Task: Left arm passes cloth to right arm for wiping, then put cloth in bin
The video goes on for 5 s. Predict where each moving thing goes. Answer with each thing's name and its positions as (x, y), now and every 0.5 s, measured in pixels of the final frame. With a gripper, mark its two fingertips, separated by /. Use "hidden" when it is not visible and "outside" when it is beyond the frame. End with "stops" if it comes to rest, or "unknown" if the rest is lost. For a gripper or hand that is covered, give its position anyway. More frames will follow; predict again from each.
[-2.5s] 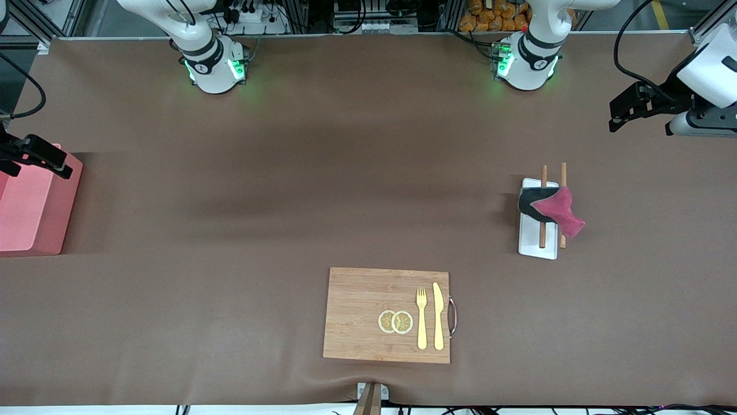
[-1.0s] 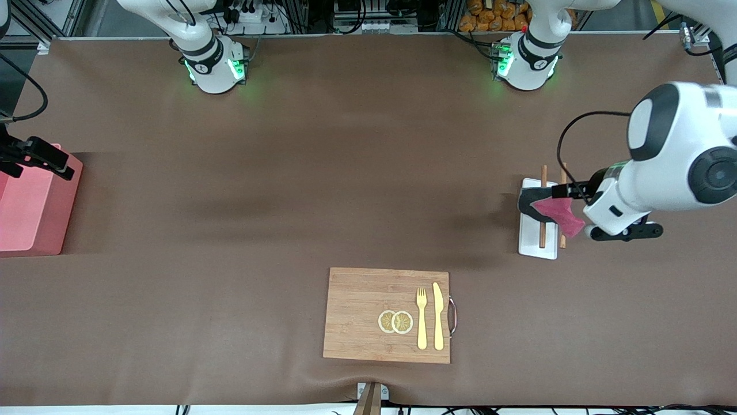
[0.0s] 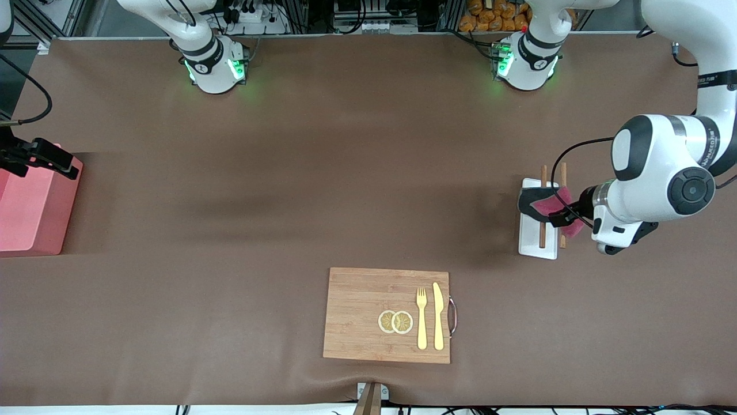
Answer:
pink and dark grey cloth: (552, 209) (552, 209) (551, 209) (553, 215) (521, 205) (430, 177) (400, 175) (371, 173) (349, 184) (328, 198) (308, 212)
robot's left gripper: (553, 217)/(582, 198) (549, 218)/(571, 202) (561, 211)/(563, 209) (562, 210)/(563, 209) (518, 187)/(518, 187) (427, 160)/(428, 160) (365, 150)/(366, 150) (358, 154)/(359, 154) (356, 158)/(367, 156) (390, 176)/(425, 168) (472, 201)/(508, 187)
robot's right gripper: (27, 173)/(74, 175) (31, 173)/(78, 176) (41, 167)/(85, 172) (109, 142)/(139, 162) (191, 120)/(211, 153) (271, 128)/(283, 167) (329, 144)/(333, 182) (353, 151)/(356, 169) (333, 163)/(333, 163) (306, 173)/(306, 173) (288, 197)/(288, 198)

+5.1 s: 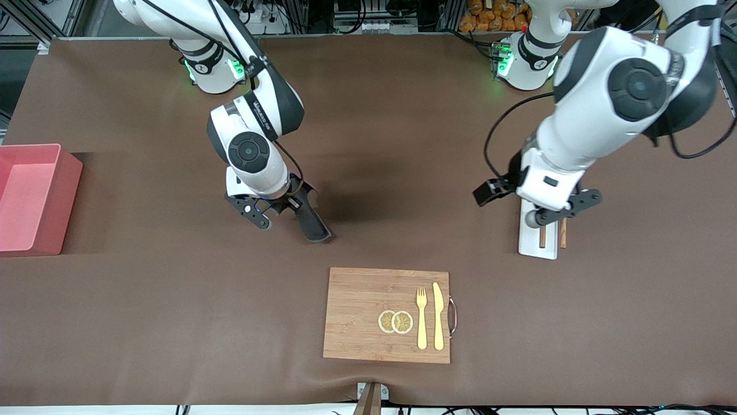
pink and dark grey cloth: (304, 214) (256, 217) (159, 224) (115, 220) (136, 222) (215, 222) (284, 213) (251, 214) (180, 210) (105, 192) (31, 173)
robot's left gripper: (484, 201)/(520, 188) (563, 186)/(604, 179) (621, 149)/(669, 150) (610, 132)/(661, 138) (616, 122)/(668, 131) stops
robot's right gripper: (283, 200)/(284, 200) (228, 216)/(229, 216) (127, 222)/(128, 222) (55, 220)/(56, 220) (108, 227)/(109, 227) (186, 223)/(187, 224) (261, 206)/(262, 206) (235, 216)/(235, 216) (145, 212)/(146, 212) (24, 185)/(25, 184) outside

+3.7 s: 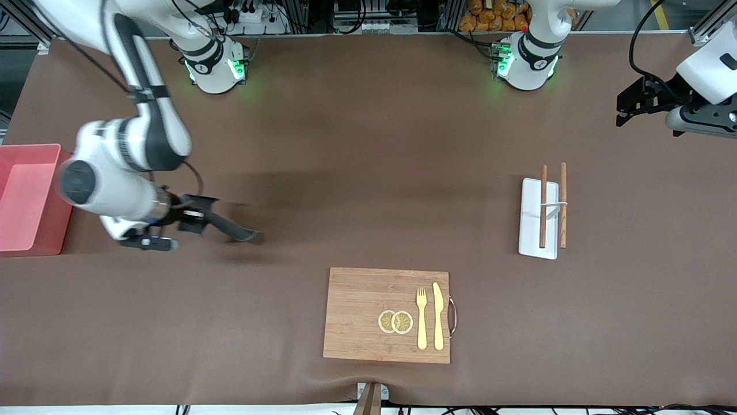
pink and dark grey cloth: (219, 219) (144, 201) (69, 183) (5, 170) (14, 201) (17, 216) (17, 224) stops
robot's right gripper: (195, 219)/(195, 219) (90, 198)/(91, 198) outside outside outside outside outside outside/(28, 205) (55, 224)/(91, 216) (36, 183)/(77, 181) (21, 117)/(70, 117)

